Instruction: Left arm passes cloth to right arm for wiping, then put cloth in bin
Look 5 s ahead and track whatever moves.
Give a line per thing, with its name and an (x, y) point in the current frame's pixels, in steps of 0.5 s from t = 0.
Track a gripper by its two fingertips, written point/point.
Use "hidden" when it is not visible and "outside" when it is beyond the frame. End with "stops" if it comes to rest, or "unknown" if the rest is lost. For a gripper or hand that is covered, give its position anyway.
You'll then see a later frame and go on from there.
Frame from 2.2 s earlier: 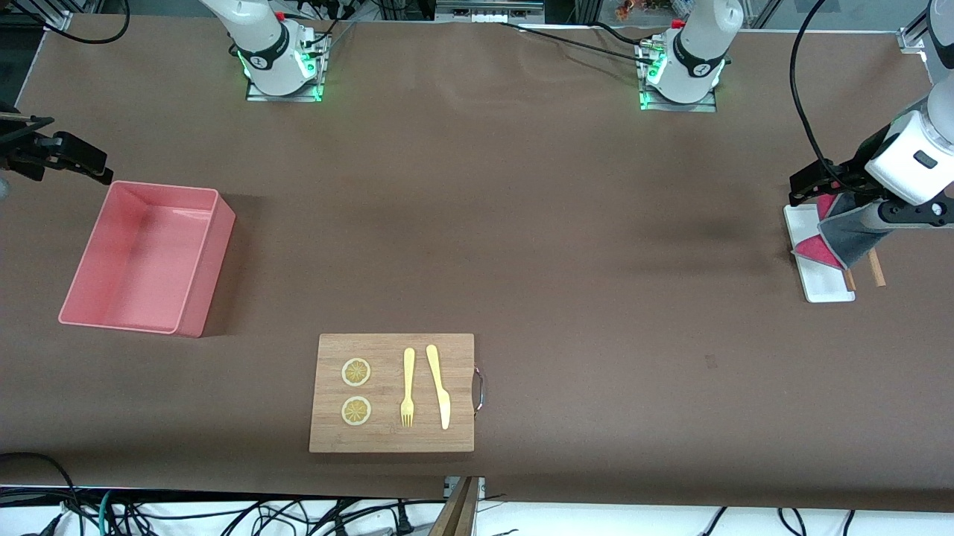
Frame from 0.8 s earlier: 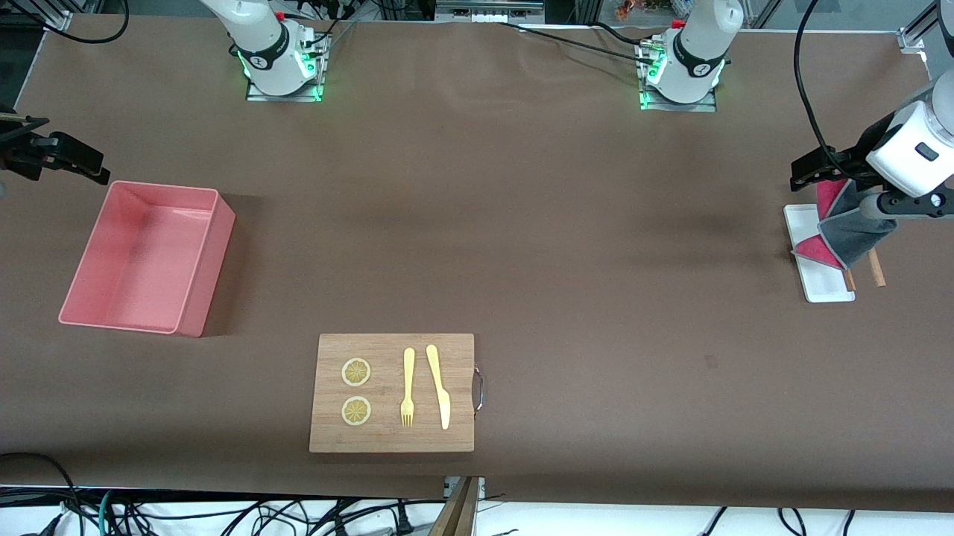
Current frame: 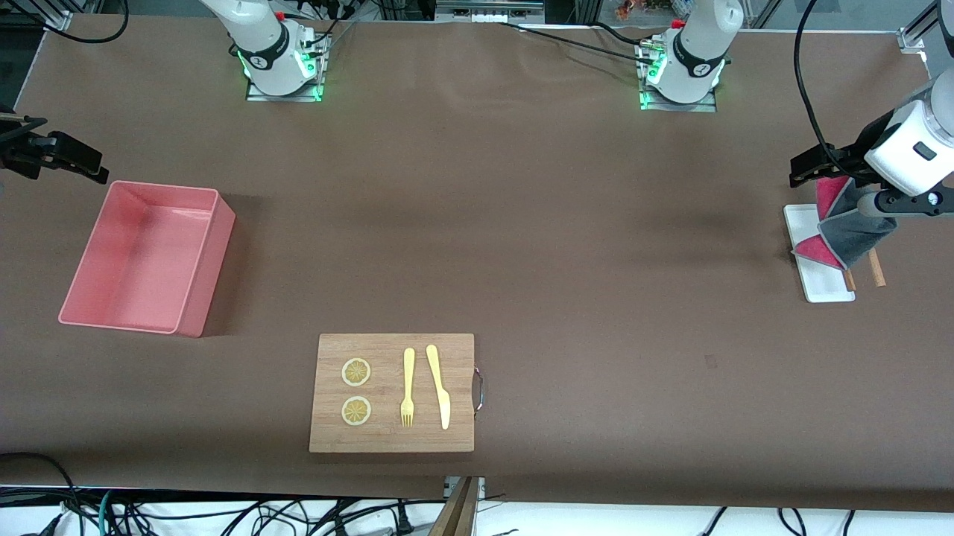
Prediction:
robot's left gripper: (793, 181)/(854, 180) (793, 179)/(853, 179) (800, 177)/(858, 175) (817, 195)/(869, 199) (853, 204)/(902, 225) (863, 205)/(902, 231) (854, 204)/(890, 231) (854, 208)/(882, 229) (862, 218)/(867, 222) (876, 214)/(877, 215) (875, 213)/(877, 214)
robot's right gripper: (40, 173)/(103, 178) (40, 173)/(103, 178) (39, 173)/(102, 178) (39, 173)/(102, 178) (38, 173)/(101, 178) (37, 173)/(100, 178) (37, 173)/(100, 178) (37, 173)/(100, 178) (38, 173)/(101, 178) (58, 181)/(117, 184) (78, 194)/(134, 198)

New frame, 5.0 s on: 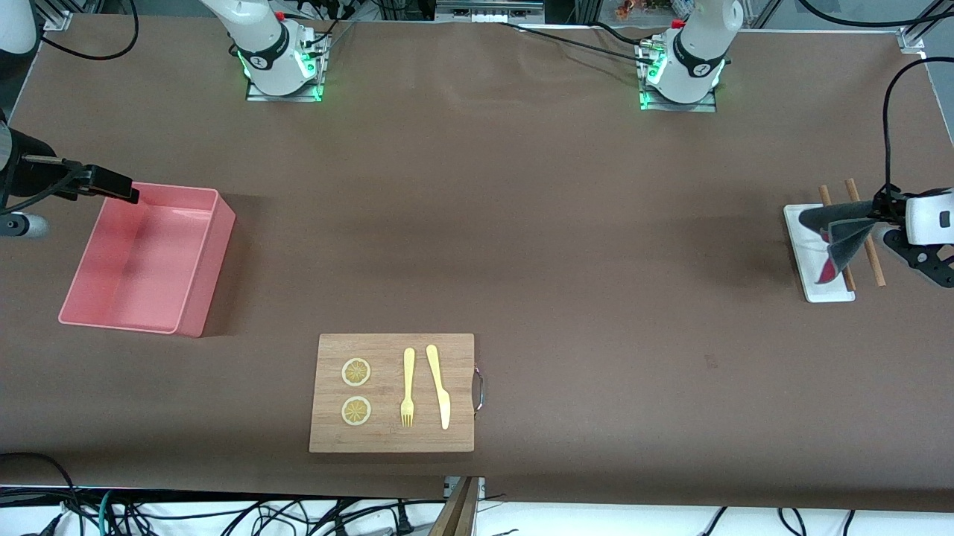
grey and pink cloth: (839, 235) (733, 231) (637, 229) (544, 227) (463, 225) (435, 224) (425, 225) (426, 225) (428, 225) (436, 233) (432, 240)
robot's left gripper: (876, 213)/(877, 214) (770, 206)/(772, 207) (615, 196)/(616, 197) (508, 195)/(509, 195) (458, 196)/(459, 195) (430, 198)/(431, 197) (419, 200)/(420, 198) (418, 202)/(419, 200) stops
robot's right gripper: (78, 194)/(134, 197) (121, 192)/(169, 205) (195, 204)/(232, 227) (262, 214)/(296, 242) (311, 221)/(341, 253) (343, 230)/(368, 266) (358, 225)/(377, 265) (380, 220)/(396, 264) (406, 221)/(418, 258) (418, 230)/(423, 248) (419, 242)/(420, 244)

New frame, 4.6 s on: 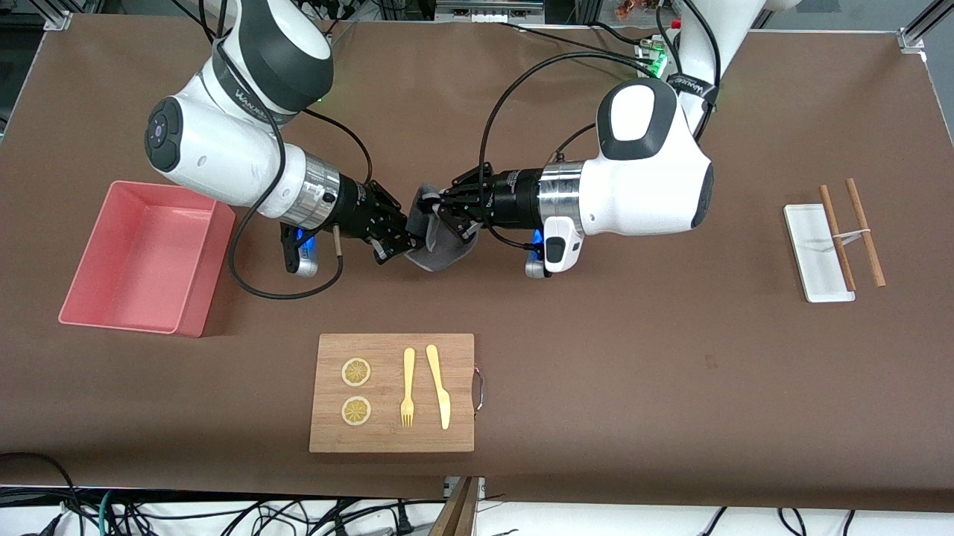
grey and pink cloth: (437, 234) (431, 241) (426, 235) (422, 229) (418, 223) (425, 221) (411, 231) (372, 246) (333, 253) (297, 260) (356, 255)
robot's left gripper: (420, 203)/(420, 202) (421, 212)/(427, 201) (437, 237)/(458, 194) (471, 243)/(495, 200) (504, 231)/(533, 191) (552, 247)/(582, 208) (628, 224)/(666, 194) (696, 173)/(744, 160) (754, 180)/(810, 180) (768, 194)/(826, 198) (795, 196)/(852, 196)
robot's right gripper: (419, 232)/(423, 246) (418, 243)/(418, 246) (415, 246)/(415, 249) (412, 236)/(413, 238) (413, 233)/(414, 235) (427, 223)/(428, 224) (408, 233)/(410, 234) (336, 249)/(338, 249) (277, 254)/(279, 254) (291, 257)/(294, 257) (364, 256)/(366, 257)

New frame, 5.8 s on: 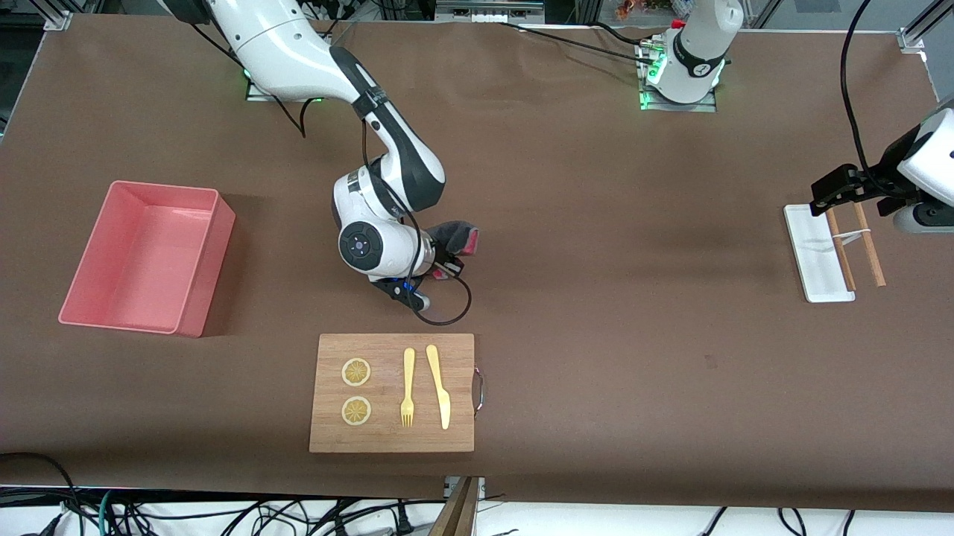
grey and pink cloth: (450, 246) (403, 250) (356, 254) (293, 245) (233, 236) (204, 241) (175, 246) (161, 247) (172, 242) stops
robot's right gripper: (449, 257)/(451, 258) (411, 252)/(413, 253) (330, 259)/(333, 260) (283, 258)/(285, 258) (207, 232)/(210, 233) (109, 215)/(111, 214) (114, 233)/(116, 233) (150, 246)/(152, 246) (144, 260)/(170, 255) (101, 251)/(146, 242) (58, 206)/(111, 201)

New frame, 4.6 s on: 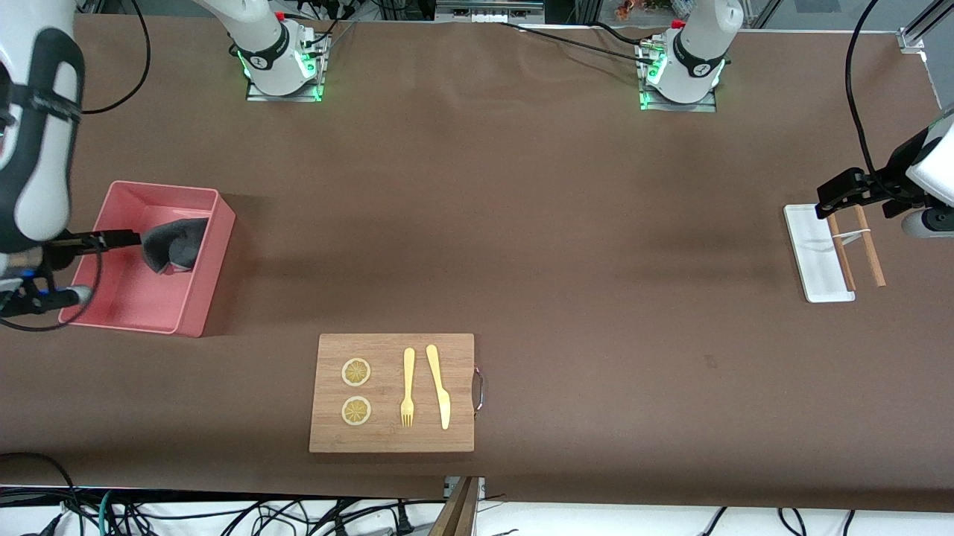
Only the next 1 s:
robot's right gripper: (89, 245)/(135, 237) (60, 189)/(116, 188) (65, 164)/(127, 162)

